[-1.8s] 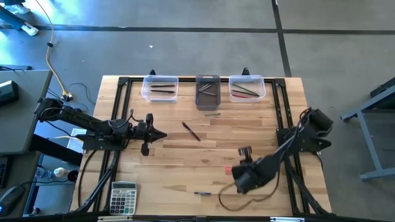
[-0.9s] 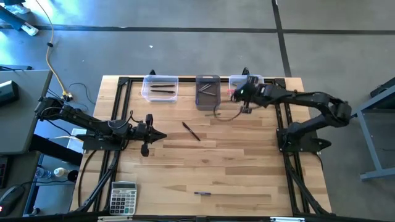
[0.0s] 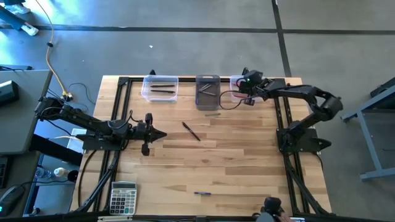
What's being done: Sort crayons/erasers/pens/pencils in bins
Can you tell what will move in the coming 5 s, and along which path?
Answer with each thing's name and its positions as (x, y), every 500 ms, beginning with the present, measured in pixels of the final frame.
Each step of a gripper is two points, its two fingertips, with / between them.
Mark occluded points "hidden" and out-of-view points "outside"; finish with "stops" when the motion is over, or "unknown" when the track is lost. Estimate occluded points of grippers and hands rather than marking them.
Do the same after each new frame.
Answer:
grey-green crayon: (212, 115) (212, 115) (212, 115) (217, 115) (221, 115) (225, 115) hidden hidden hidden hidden (228, 130)
robot's right gripper: (247, 88)/(247, 87) (248, 87)/(249, 83) (240, 90)/(240, 89) (229, 111)/(230, 110) (223, 116)/(223, 111) (219, 116)/(220, 112) (219, 116)/(220, 115) (222, 118)/(222, 117) (230, 123)/(230, 123) (235, 130)/(235, 130) (231, 130)/(232, 125)

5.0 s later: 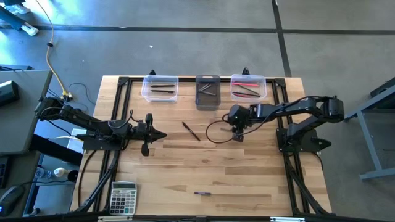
robot's right gripper: (231, 130)/(232, 125) (229, 132)/(230, 127) (230, 130)/(230, 130) (230, 129)/(230, 128) (220, 108)/(220, 108) (212, 81)/(212, 80) (207, 83)/(207, 83) (208, 88)/(208, 88) (207, 89)/(208, 89) (208, 91)/(208, 91) (208, 93)/(209, 92)

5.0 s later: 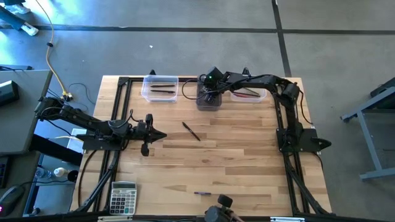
robot's left gripper: (167, 136)/(167, 136) (167, 136)/(167, 136) (169, 137)/(169, 137) (182, 138)/(182, 138) (189, 132)/(189, 132) (194, 130)/(193, 133) (193, 131)/(191, 135) (186, 136)/(186, 136) (180, 133)/(179, 133) (178, 113)/(178, 114) (167, 90)/(167, 91)
robot's right gripper: (208, 93)/(209, 92) (208, 89)/(208, 87) (213, 96)/(213, 96) (225, 111)/(225, 111) (226, 117)/(226, 117) stops

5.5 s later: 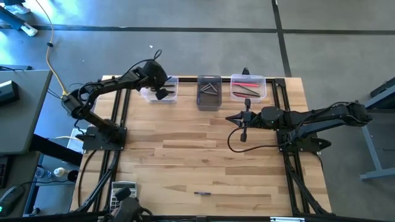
robot's left gripper: (163, 82)/(163, 83) (162, 87)/(163, 87) (162, 90)/(162, 90) (160, 89)/(161, 91) (169, 97)/(169, 97) (173, 124)/(173, 124) (170, 131)/(170, 131) stops
robot's right gripper: (226, 118)/(226, 118) (226, 118)/(226, 118) (226, 118)/(226, 118) (226, 118)/(226, 118) (226, 119)/(226, 119) (224, 131)/(224, 131) (215, 164)/(215, 164) (212, 190)/(211, 184) (208, 196)/(207, 189) (209, 198)/(209, 192) (209, 192)/(209, 192)

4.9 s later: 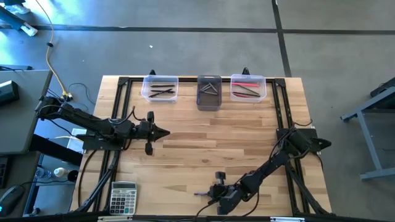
blue crayon: (202, 194) (203, 160) (204, 124) (206, 87) hidden hidden (208, 94) stops
robot's left gripper: (170, 133)/(170, 133) (170, 131)/(170, 131) (170, 131)/(170, 131) (170, 129)/(170, 129) (170, 128)/(170, 128) (169, 124)/(169, 124) (165, 122)/(165, 122) (161, 122)/(161, 122) (157, 117)/(157, 117) stops
robot's right gripper: (209, 192)/(209, 192) (208, 181)/(208, 180) (209, 121)/(209, 121) (216, 94)/(216, 93) (213, 94)/(214, 93) (213, 94)/(213, 92) (207, 91)/(208, 90) (219, 105)/(219, 105) (245, 111)/(245, 111) (251, 113)/(251, 113) (250, 114)/(250, 114)

